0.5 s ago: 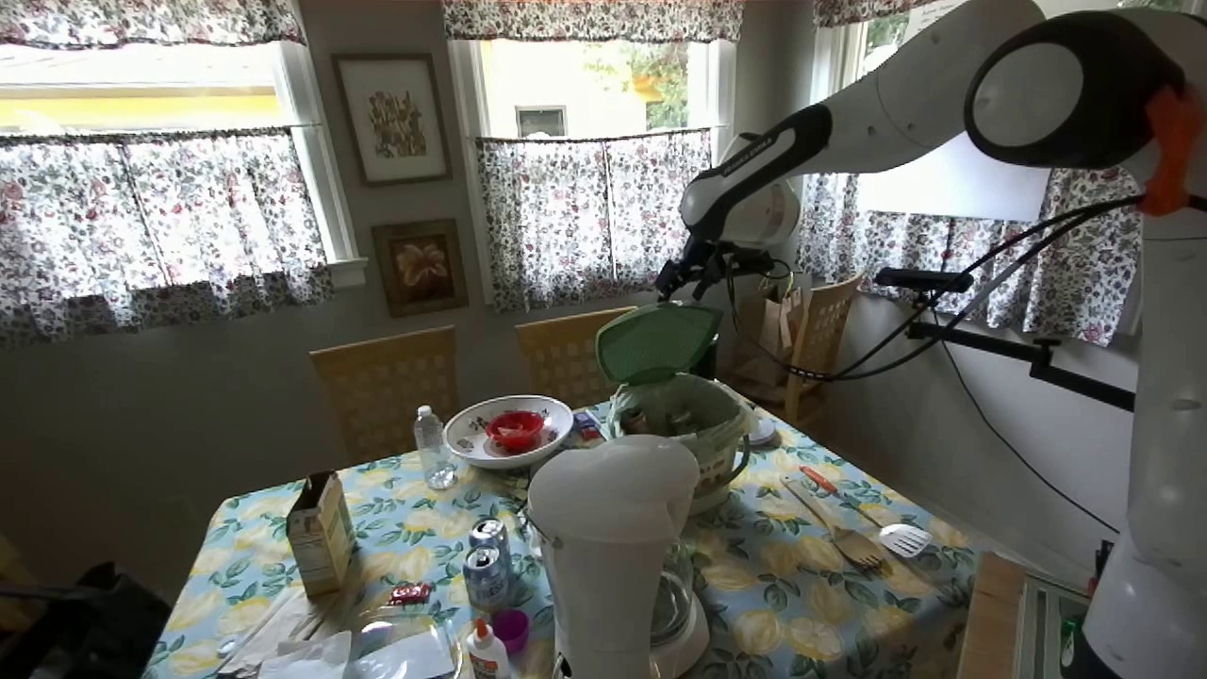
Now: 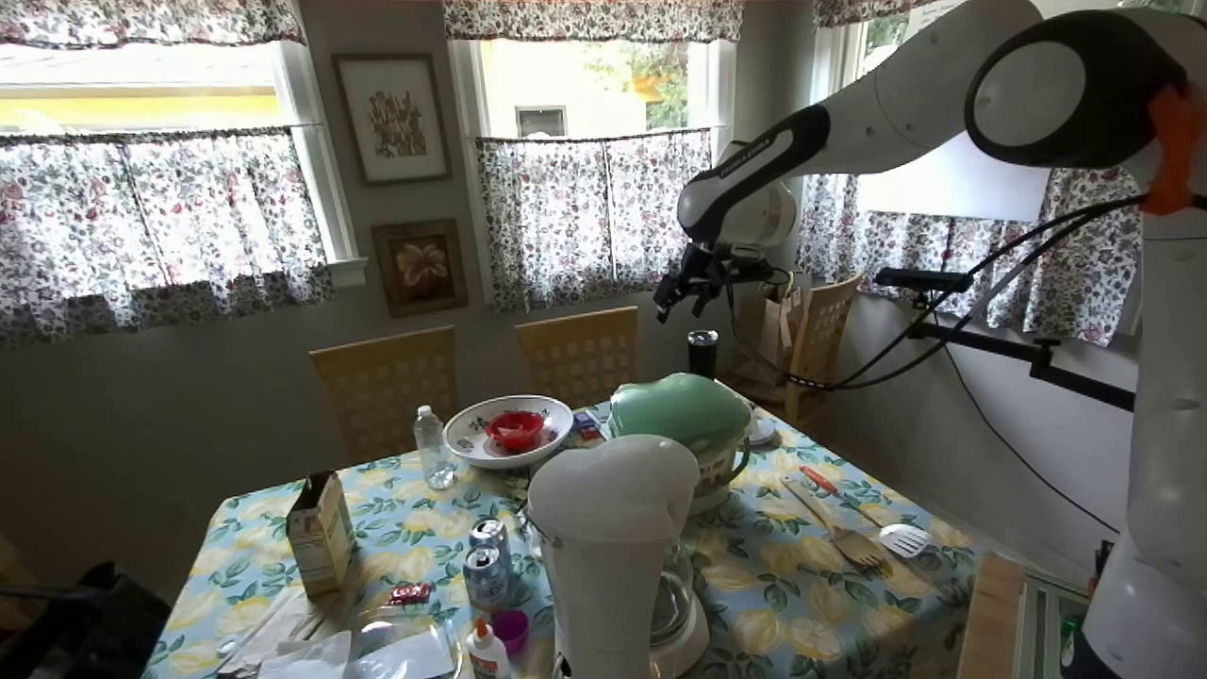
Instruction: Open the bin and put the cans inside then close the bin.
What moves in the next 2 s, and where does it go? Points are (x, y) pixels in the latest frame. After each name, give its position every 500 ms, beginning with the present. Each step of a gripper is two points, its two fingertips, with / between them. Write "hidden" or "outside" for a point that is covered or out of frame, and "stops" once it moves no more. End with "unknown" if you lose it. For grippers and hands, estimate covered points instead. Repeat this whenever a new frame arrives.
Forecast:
gripper: (696, 315)/(664, 321) (699, 325)/(667, 332) (714, 344)/(683, 354) (731, 355)/(698, 365) (740, 359)/(706, 370)

